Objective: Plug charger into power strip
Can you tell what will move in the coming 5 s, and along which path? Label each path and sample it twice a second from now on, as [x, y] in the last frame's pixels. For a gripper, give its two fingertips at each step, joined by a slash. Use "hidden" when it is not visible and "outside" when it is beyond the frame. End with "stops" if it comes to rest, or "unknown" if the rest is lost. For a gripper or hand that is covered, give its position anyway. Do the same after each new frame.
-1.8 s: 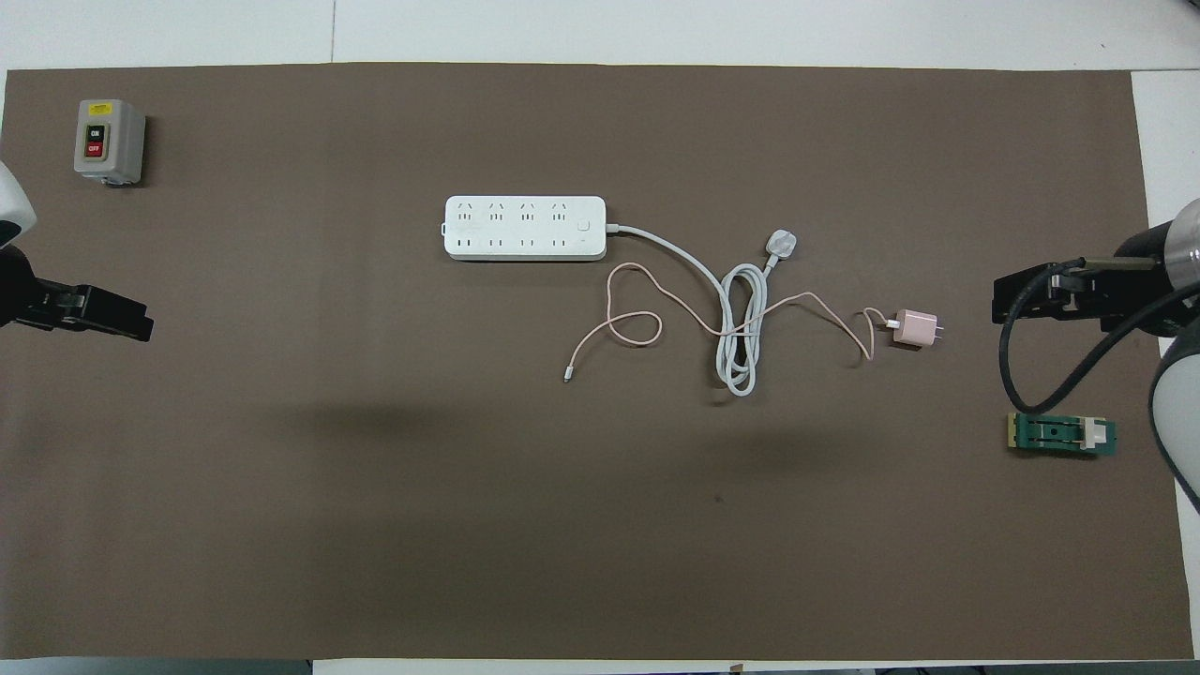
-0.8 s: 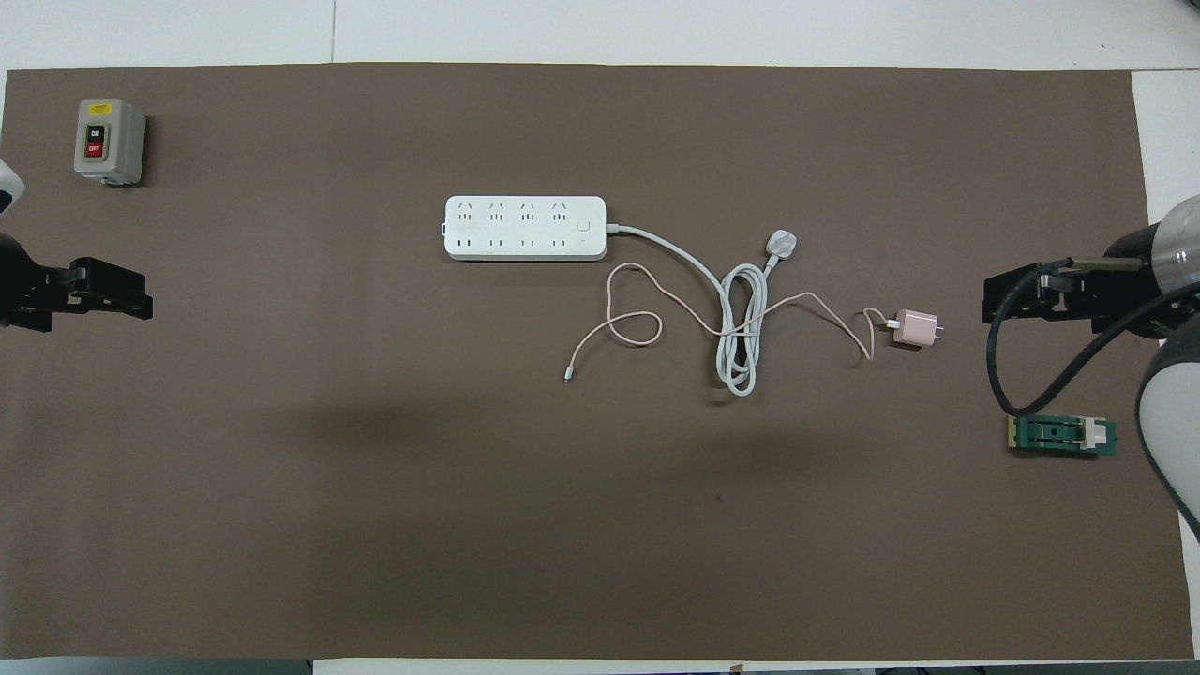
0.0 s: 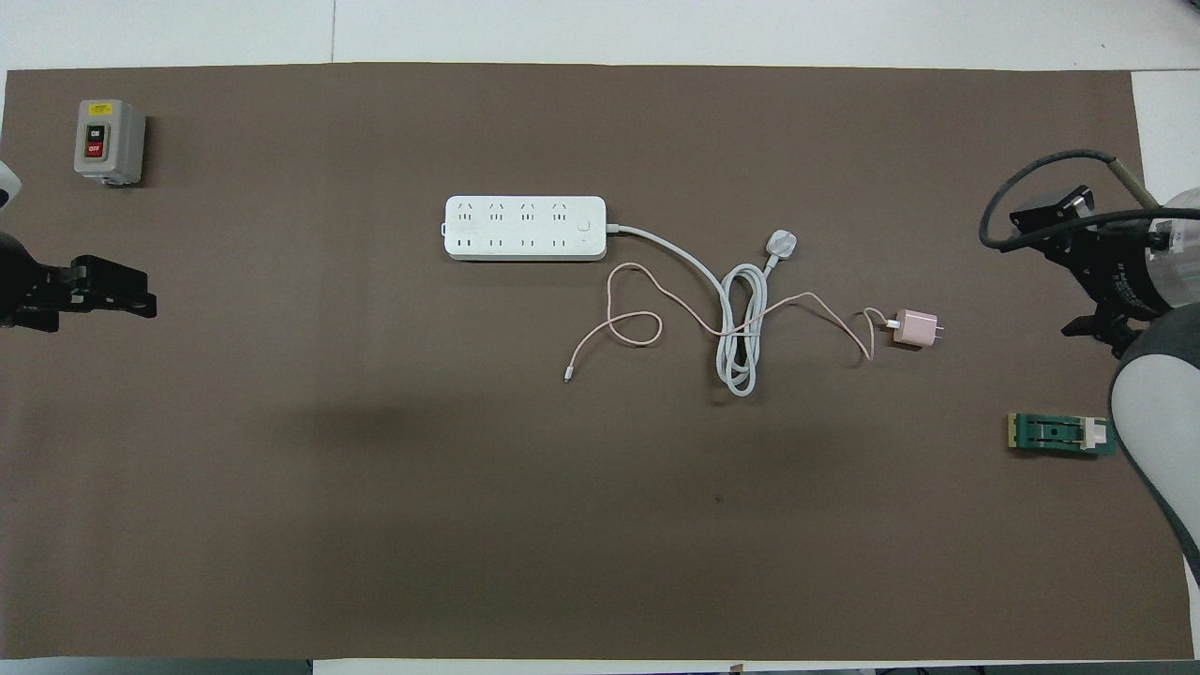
robot's right gripper: [1069, 322]/[1010, 246] [1018, 330]/[989, 249] [992, 316]/[976, 240] [965, 303]/[959, 227] [947, 304]/[941, 235] [925, 326]/[919, 261] [927, 342]/[923, 277] [921, 355]/[915, 291] [920, 356]/[917, 293] [919, 357]/[916, 296] [915, 347]/[915, 298]

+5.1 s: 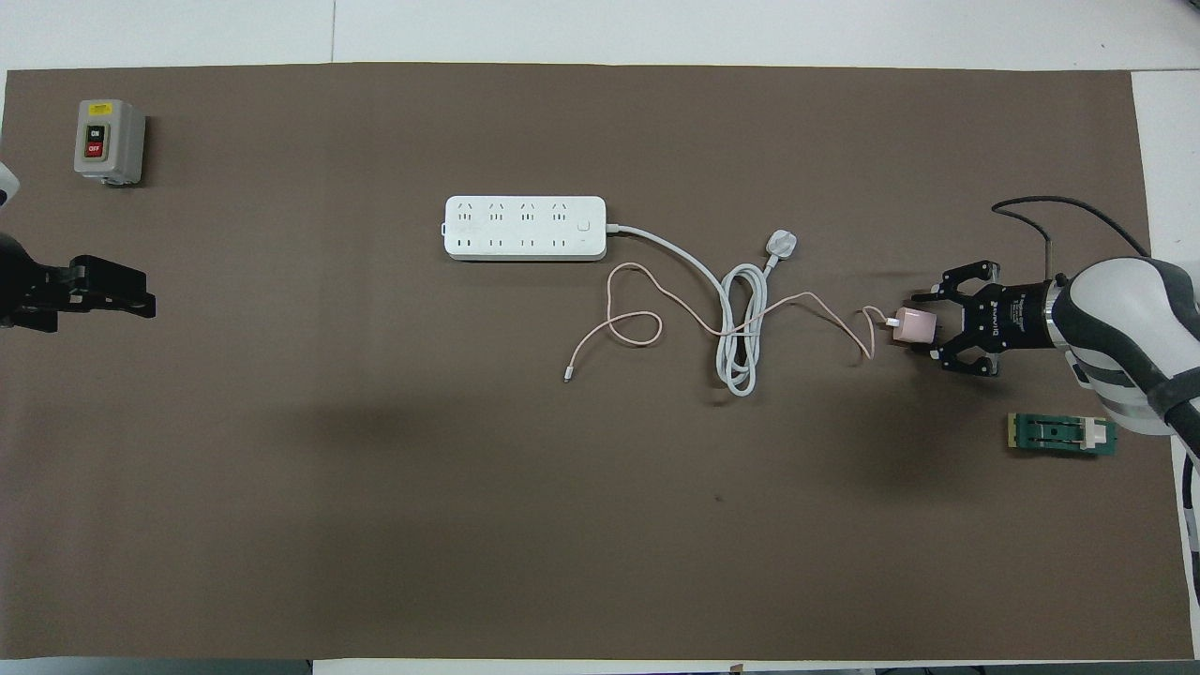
pink charger with cable: [913, 326] [913, 321] [917, 308] [859, 262] [788, 221] [692, 240] [611, 250] [556, 258] [530, 262] [517, 264] [509, 273]
robot's left gripper: [144, 306]/[52, 320] [144, 305]/[51, 320] [117, 302]/[26, 320] [164, 311]/[98, 320] [253, 308]/[218, 330] [314, 281]/[320, 323] [383, 253]/[407, 292] [416, 255]/[440, 286] [430, 236]/[455, 270] [471, 246]/[491, 279] [479, 233]/[496, 261]
robot's right gripper: [913, 345]/[913, 300] [912, 338]/[913, 307] [914, 328]/[916, 296] [895, 264]/[896, 229] [791, 240]/[792, 202] [693, 264]/[694, 225] [620, 270]/[624, 230] [559, 283]/[566, 241] [524, 288]/[528, 246] [523, 285]/[527, 244] [511, 298]/[515, 259]

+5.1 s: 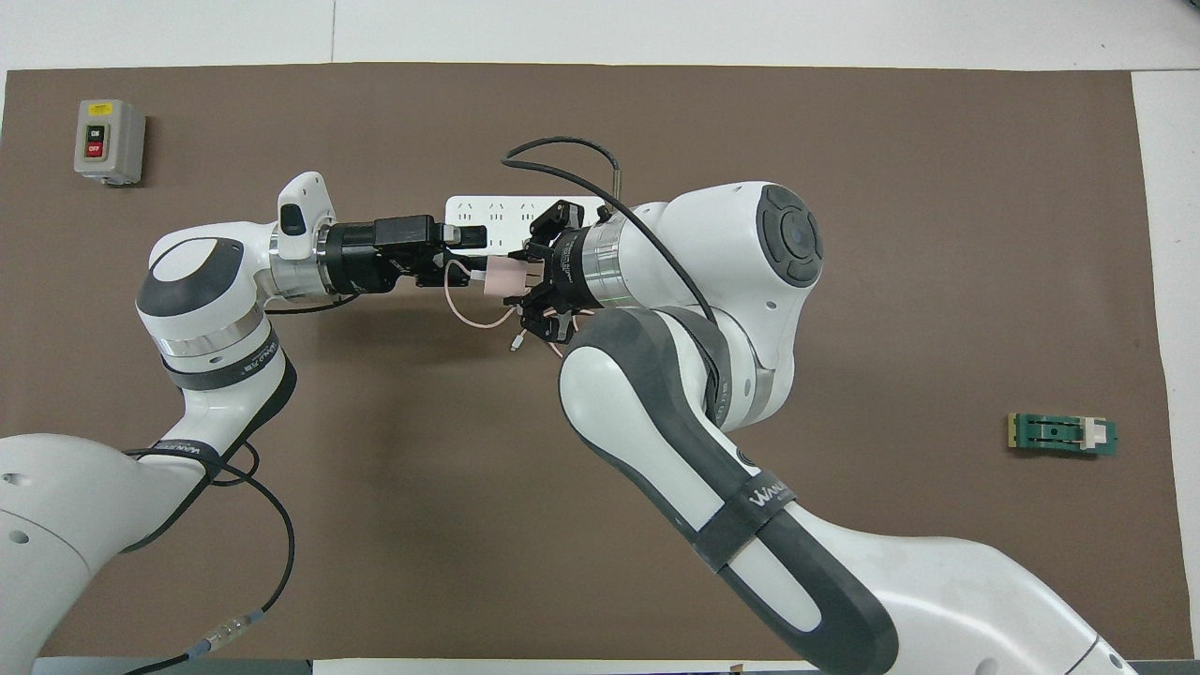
robot's left gripper: [483, 234]/[500, 261] [489, 243]/[503, 269] [507, 257]/[508, 276] [494, 235]/[491, 255] [499, 237]/[494, 257] [506, 251]/[502, 265] [507, 257]/[504, 265] [506, 260]/[504, 266] stops

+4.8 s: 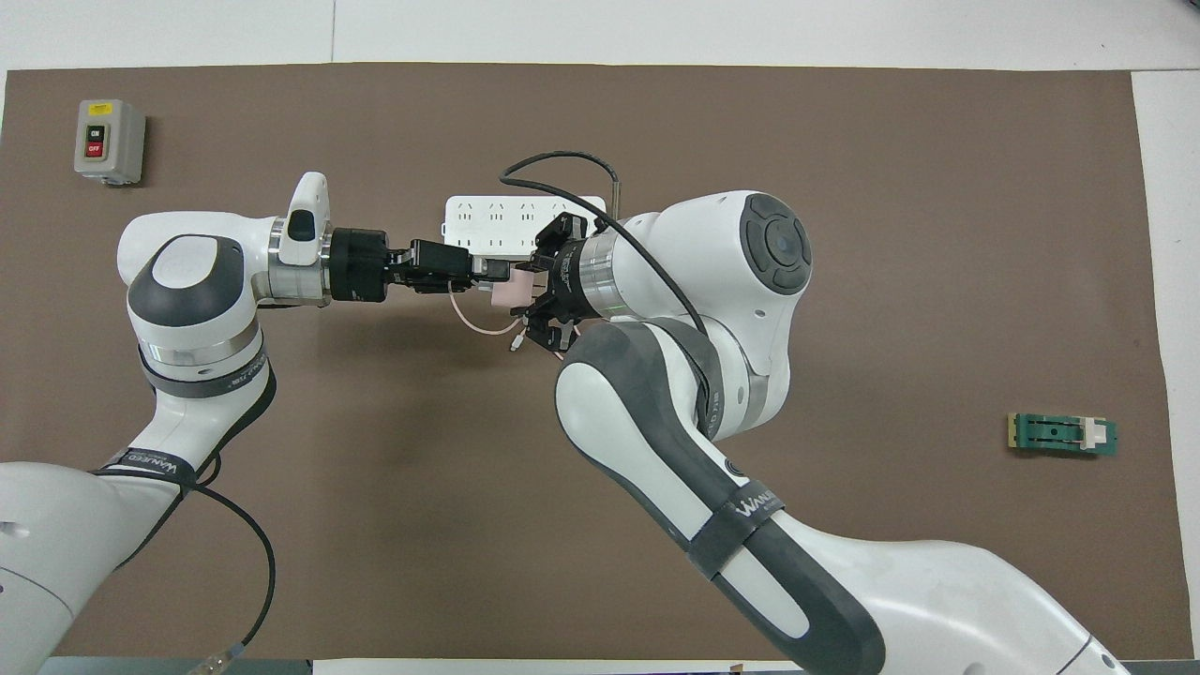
pink charger with cable: [512, 287] [514, 294] [484, 294] [437, 300] [440, 292] hidden hidden hidden hidden hidden hidden
robot's left gripper: [507, 267]/[504, 274] [508, 272]/[505, 279] [482, 270]/[479, 277] [425, 288]/[415, 289] [437, 280]/[420, 267] [469, 257]/[457, 231] [460, 237]/[453, 209] [473, 236]/[467, 210] [459, 230]/[453, 205] [469, 235]/[461, 211] [467, 239]/[460, 215]
robot's right gripper: [518, 308]/[522, 269] [527, 318]/[536, 242] [558, 302]/[565, 224] [659, 283]/[648, 202] [772, 266]/[734, 191] [898, 236]/[839, 180] [1036, 240]/[961, 204] [1099, 258]/[1012, 236] [1110, 291]/[1021, 273] [1142, 291]/[1046, 273] [1144, 301]/[1046, 285]

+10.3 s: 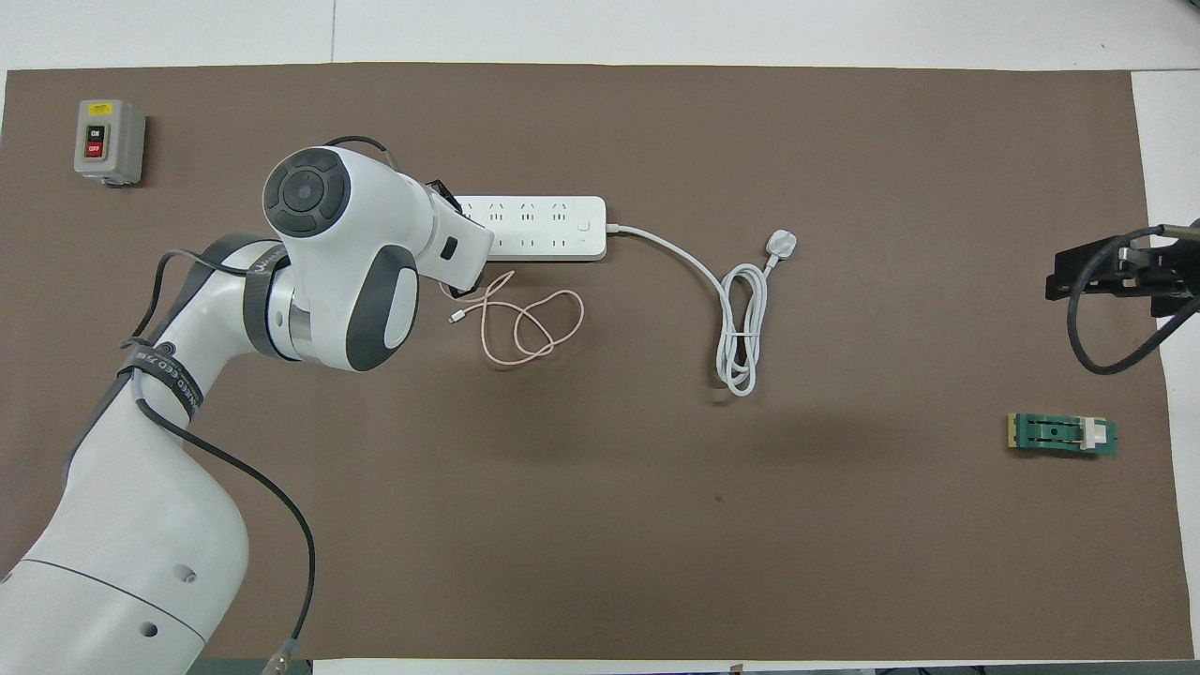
robot's left gripper: [479, 257]/[472, 235] [481, 252]/[472, 230] [483, 245]/[473, 224] [463, 224]/[455, 203] [468, 222]/[460, 201] [468, 233]/[460, 212] [464, 239]/[456, 218] [471, 231]/[464, 209] [466, 219]/[460, 196] [466, 227]/[461, 204] [469, 229]/[464, 206]

